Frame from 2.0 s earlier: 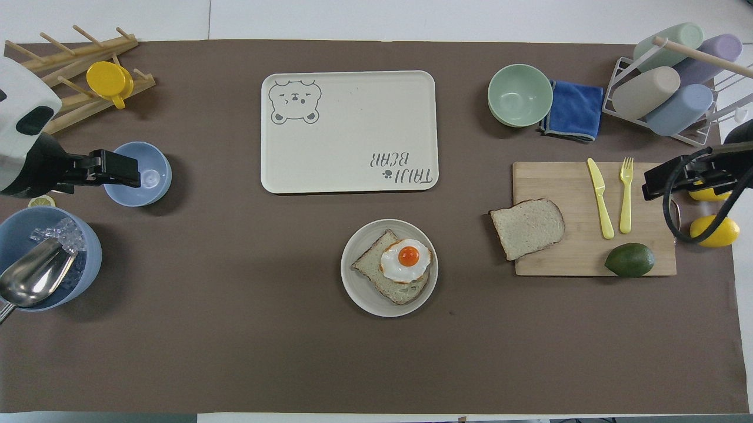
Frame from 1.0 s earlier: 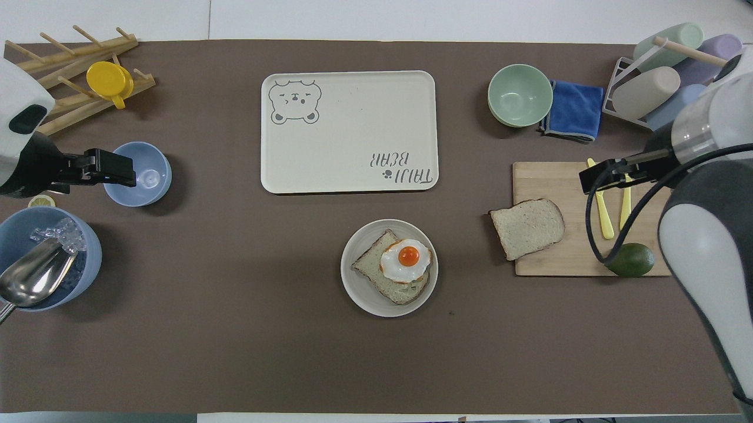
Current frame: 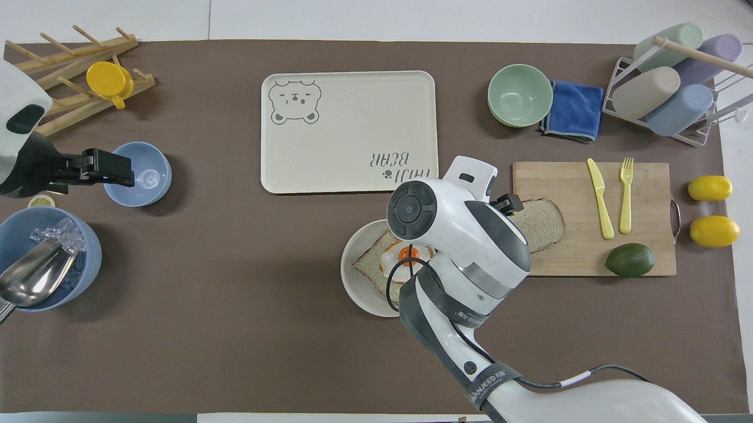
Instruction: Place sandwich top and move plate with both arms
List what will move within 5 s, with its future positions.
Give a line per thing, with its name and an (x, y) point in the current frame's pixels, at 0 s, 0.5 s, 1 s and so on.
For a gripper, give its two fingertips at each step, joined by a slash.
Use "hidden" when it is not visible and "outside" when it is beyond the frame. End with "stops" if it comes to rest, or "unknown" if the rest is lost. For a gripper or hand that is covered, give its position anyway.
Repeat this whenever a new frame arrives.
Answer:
plain bread slice: (528, 228) (528, 228) (528, 228) (528, 228) (528, 228) (532, 226) (517, 229) (431, 254) (404, 257) stops
robot's left gripper: (127, 177)/(64, 185) (126, 177)/(63, 185) (126, 177)/(63, 185) (126, 177)/(63, 185) (126, 177)/(63, 185) (126, 177)/(63, 185) (126, 176)/(62, 185) (125, 176)/(62, 185) (126, 177)/(63, 186) (133, 185)/(71, 194) (144, 202)/(85, 210)
robot's right gripper: (506, 210)/(465, 228) (504, 212)/(467, 231) (512, 214)/(476, 234) (522, 214)/(489, 234) (525, 217)/(492, 237) (522, 222)/(498, 237) (508, 226)/(501, 230) (422, 253)/(418, 255) (383, 258)/(380, 259) (379, 260)/(372, 263) (401, 248)/(360, 256)

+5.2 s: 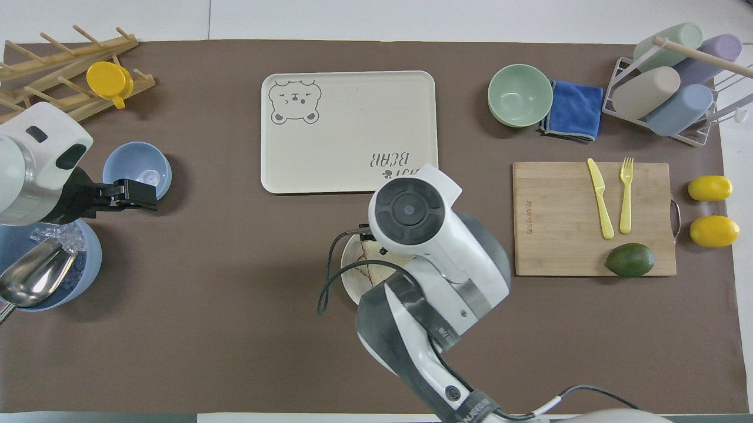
plain bread slice: (398, 258) (398, 258) (398, 258) (398, 258) (398, 258) (398, 258) (398, 258) (398, 258) (395, 256) (389, 246) (385, 224)
round white plate: (389, 268) (389, 268) (389, 268) (389, 268) (389, 268) (389, 268) (389, 268) (389, 268) (387, 266) (380, 256) (377, 237)
bread slice with egg: (391, 267) (391, 267) (391, 267) (391, 267) (391, 267) (391, 267) (391, 267) (391, 267) (389, 265) (383, 256) (380, 237)
robot's left gripper: (150, 202)/(92, 210) (201, 207)/(149, 214) (294, 242)/(247, 245) (333, 255)/(289, 259) (341, 260)/(301, 268) (357, 265)/(321, 272) (357, 267)/(328, 273) (351, 271)/(341, 272) (346, 269)/(345, 269) (336, 259)/(334, 259) (331, 244)/(329, 244)
robot's right gripper: (426, 229)/(379, 234) (545, 211)/(489, 208) (638, 209)/(577, 208) (642, 208)/(581, 207) (659, 198)/(597, 197) (666, 196)/(605, 196) (691, 197)/(628, 194) (707, 197)/(642, 194) (705, 198)/(641, 197) (705, 196)/(641, 195) (703, 187)/(639, 186)

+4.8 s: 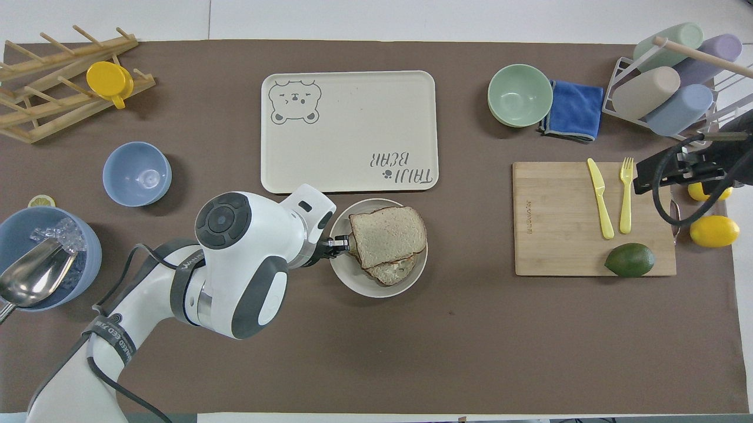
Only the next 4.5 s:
plain bread slice: (387, 236) (382, 206) (355, 140) (349, 118) stops
round white plate: (378, 248) (374, 220) (349, 156) (344, 133) stops
bread slice with egg: (381, 248) (377, 220) (352, 156) (345, 133) stops
fried egg: hidden hidden (366, 148) (358, 126) stops
robot's left gripper: (333, 251)/(331, 251) (326, 226)/(325, 227) (299, 161)/(297, 162) (297, 136)/(295, 137) (300, 137)/(296, 138) (306, 124)/(274, 136) (221, 107)/(175, 116) (158, 131)/(102, 141) (96, 180)/(31, 188) (125, 203)/(62, 208)
robot's right gripper: (703, 187)/(639, 187) (704, 187)/(640, 187) (696, 210)/(630, 212) (702, 212)/(636, 214) stops

